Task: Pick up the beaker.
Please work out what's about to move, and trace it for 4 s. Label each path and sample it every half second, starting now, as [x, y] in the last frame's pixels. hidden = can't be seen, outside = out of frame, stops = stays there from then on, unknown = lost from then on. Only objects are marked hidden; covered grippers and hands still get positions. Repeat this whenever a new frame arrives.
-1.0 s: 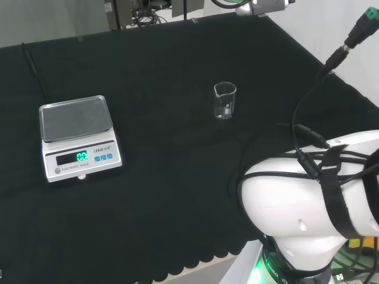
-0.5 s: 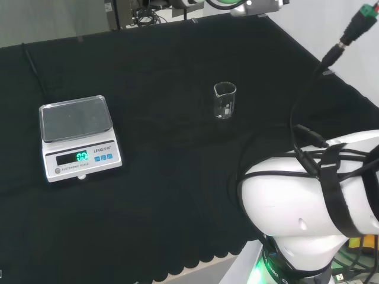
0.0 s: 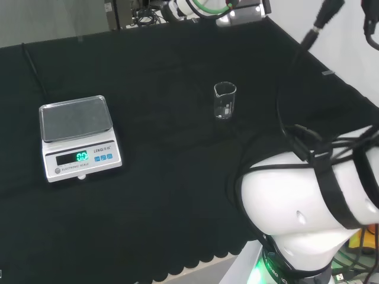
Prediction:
robot's hand: outside [202, 16] [206, 45] [205, 66] [210, 70] [219, 79] [221, 87] [219, 92] [221, 99]

